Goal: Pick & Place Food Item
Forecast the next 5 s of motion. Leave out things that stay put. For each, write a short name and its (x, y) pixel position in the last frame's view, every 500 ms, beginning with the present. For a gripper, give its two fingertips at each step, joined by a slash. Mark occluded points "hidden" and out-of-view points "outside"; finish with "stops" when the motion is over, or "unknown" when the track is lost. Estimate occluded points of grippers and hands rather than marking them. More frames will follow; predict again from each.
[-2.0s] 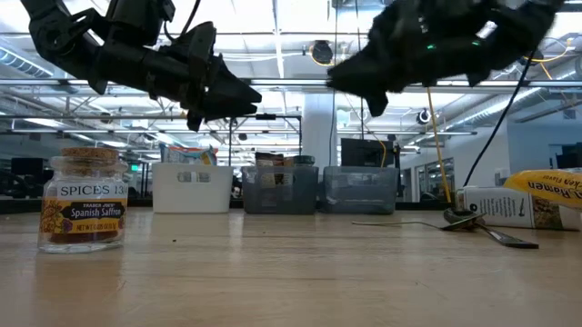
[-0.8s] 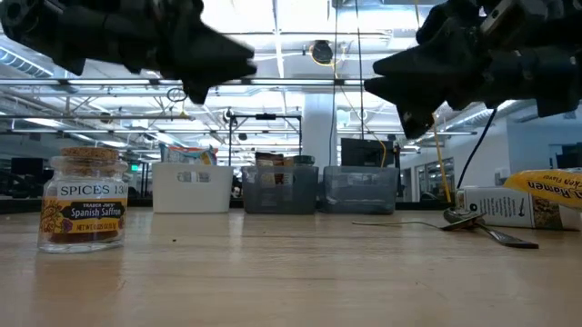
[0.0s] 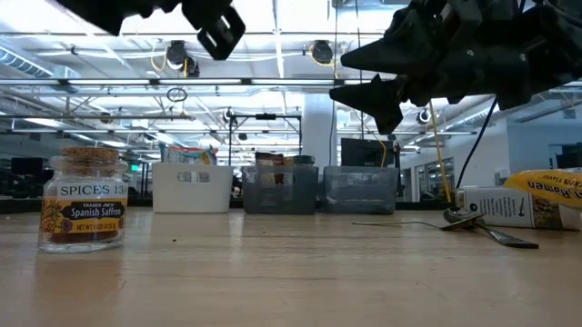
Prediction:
glass saffron jar with cork lid: (84, 201) (84, 201) (84, 201) (84, 201) (84, 201) (85, 200) (86, 200) (94, 196) (114, 181) (181, 121) (233, 98)
robot's left gripper: outside (223, 39)/outside (145, 108)/(80, 41) (144, 130)/(84, 76) (147, 133)/(89, 82) (138, 181)/(76, 157) (135, 190)/(71, 172) (129, 200)/(71, 186) (132, 186)/(94, 175) (205, 85)/(187, 77) (241, 92)/(238, 88)
robot's right gripper: (343, 63)/(332, 94) (354, 55)/(338, 92) (356, 65)/(340, 100) (356, 67)/(340, 102) (357, 74)/(342, 108) (359, 79)/(343, 112) (359, 80)/(343, 113) (359, 81)/(343, 113) (359, 81)/(343, 113) (359, 81)/(343, 113) (362, 98)/(347, 127)

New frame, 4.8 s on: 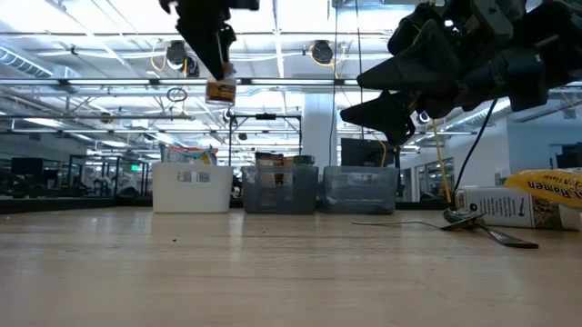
glass saffron jar with cork lid: (221, 85) (250, 116) (258, 162) (269, 168) (272, 176) (273, 183) (275, 190) stops
robot's left gripper: (226, 85)/(220, 81) (255, 114)/(253, 113) (262, 158)/(261, 158) (275, 163)/(274, 162) (276, 169)/(276, 168) (275, 180)/(275, 180) (280, 186)/(280, 186) (280, 188)/(280, 188) (278, 188)/(278, 190) (280, 187)/(280, 190) (282, 153)/(283, 156)
robot's right gripper: (359, 83)/(344, 115) (359, 138)/(353, 156) (361, 148)/(354, 161) (343, 153)/(344, 163) (336, 146)/(336, 158) stops

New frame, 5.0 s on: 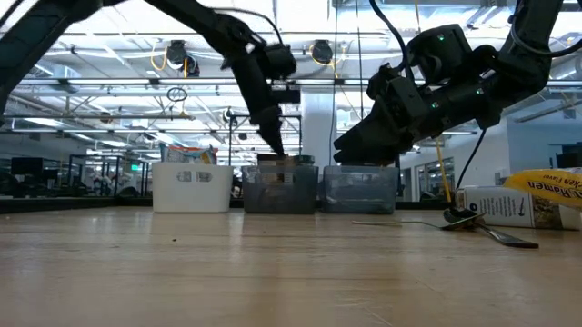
robot's left gripper: (282, 153)/(283, 156) (261, 62)/(265, 57) (220, 25)/(222, 6) (255, 31)/(248, 0) (283, 17)/outside (314, 49)/(313, 16) (335, 82)/(340, 58) (340, 66)/(338, 37) (313, 50)/(311, 24) (312, 55)/(310, 29) (311, 58)/(309, 32)
robot's right gripper: (336, 146)/(335, 158) (336, 146)/(335, 158) (335, 144)/(335, 157) (331, 134)/(331, 149) (348, 137)/(344, 161) (359, 136)/(354, 154) (429, 168)/(406, 181) (489, 110)/(464, 140) (538, 160)/(504, 194) (549, 164)/(522, 194) (535, 176)/(534, 177)

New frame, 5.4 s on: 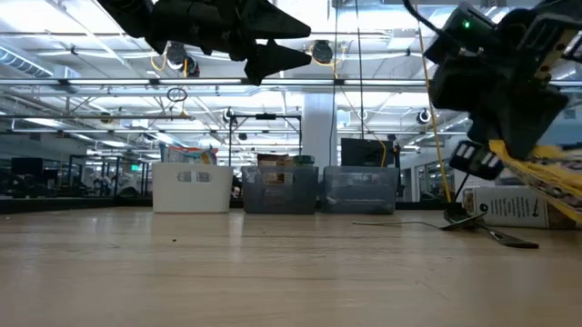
yellow ramen packet: (551, 179) (471, 138) (404, 102) (376, 103) (351, 102) (341, 99) (343, 99) (343, 99) (343, 100) (344, 101) (331, 82)
metal fork: (421, 223) (417, 223) (383, 220) stops
robot's left gripper: (311, 58)/(309, 32) (309, 62)/(307, 37) (303, 81)/(304, 61) (310, 63)/(312, 43) (317, 62)/(320, 38) (340, 66)/(344, 40) (338, 70)/(343, 51) (340, 65)/(342, 56) (341, 60)/(341, 59) stops
robot's right gripper: (512, 153)/(512, 153) (454, 63)/(454, 63) (396, 41)/(396, 41) (368, 48)/(368, 48) (346, 49)/(346, 49) (344, 42)/(344, 42) (344, 42)/(344, 42) (344, 43)/(344, 43) (344, 43)/(344, 43) (342, 43)/(340, 46) (346, 23)/(334, 42)

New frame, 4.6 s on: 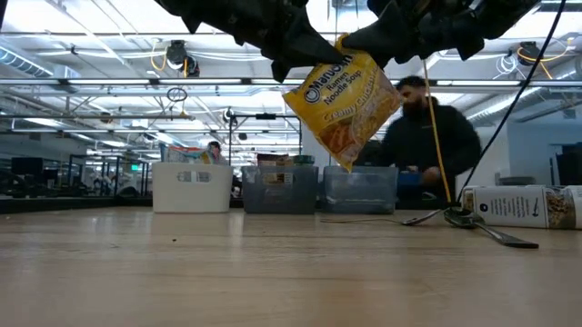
yellow ramen packet: (344, 101) (328, 77) (313, 54) (309, 39) (313, 26) (314, 21) (313, 27) stops
robot's left gripper: (341, 61)/(341, 61) (338, 63)/(339, 63) (311, 18)/(311, 18) outside outside outside outside outside outside stops
robot's right gripper: (342, 40)/(338, 45) (350, 17)/(336, 37) (366, 31)/(355, 46) (396, 16)/(384, 34) (398, 4)/(381, 24) outside/(359, 22) outside/(362, 15) outside/(359, 21) (372, 4)/(357, 27) (368, 11)/(361, 21) (364, 16)/(364, 16)

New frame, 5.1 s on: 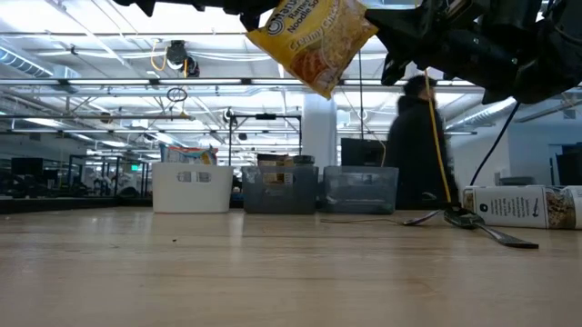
yellow ramen packet: (316, 32) (349, 73) (343, 90) (318, 88) (299, 75) (304, 71) (308, 73) (302, 71) (297, 72) (259, 82) (222, 98)
robot's left gripper: outside (304, 5)/outside (296, 33)/(296, 17) (288, 23)/(283, 1) (293, 44)/(288, 19) (293, 42)/(287, 15) (290, 38)/(288, 26) (288, 32)/(288, 32) (286, 33)/(286, 33) (256, 49)/(256, 49) (226, 66)/(226, 66)
robot's right gripper: (364, 16)/(364, 16) (357, 24)/(357, 24) (323, 44)/(323, 44) (319, 32)/(319, 32) (313, 15)/(313, 15) (313, 15)/(313, 15) (313, 13)/(313, 13) (313, 13)/(313, 13) (314, 3)/(311, 9) (317, 6)/(307, 26) (315, 30)/(308, 47)

